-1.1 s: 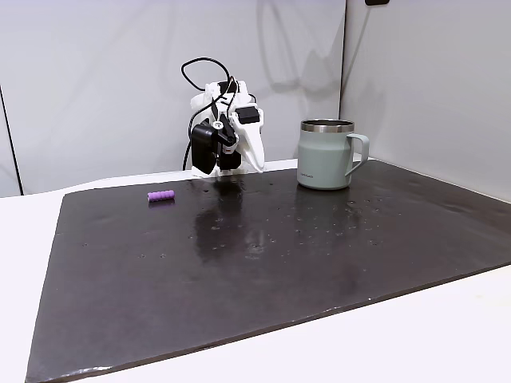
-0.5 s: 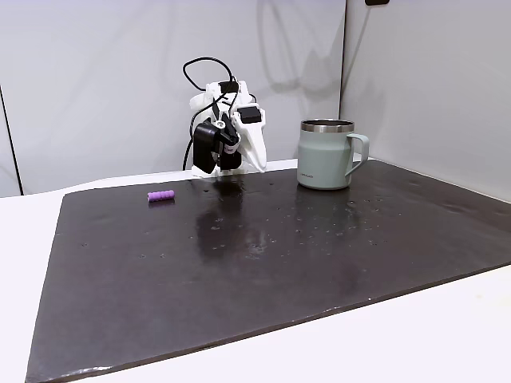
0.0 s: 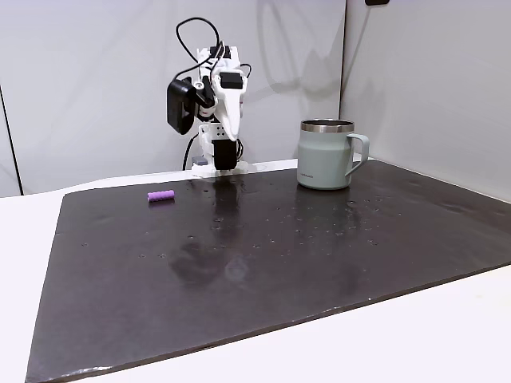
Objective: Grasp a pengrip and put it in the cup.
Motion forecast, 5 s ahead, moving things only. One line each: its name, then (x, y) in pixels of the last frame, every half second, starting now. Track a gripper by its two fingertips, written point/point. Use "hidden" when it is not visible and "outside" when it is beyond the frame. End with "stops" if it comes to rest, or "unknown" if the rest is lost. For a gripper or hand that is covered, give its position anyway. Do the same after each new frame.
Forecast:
purple pen grip: (161, 195) (161, 195) (161, 195) (161, 195) (161, 196) (161, 191) (160, 161) (166, 109) (243, 90) (309, 91) (322, 98)
white robot gripper: (235, 140)/(233, 139) (200, 142)/(199, 140) (165, 143)/(166, 141) (155, 169)/(157, 165) (159, 195)/(159, 189) (163, 196)/(163, 191) (163, 164)/(163, 160) (169, 110)/(170, 107) (247, 90)/(244, 89) (314, 90)/(306, 91) (327, 97)/(317, 98)

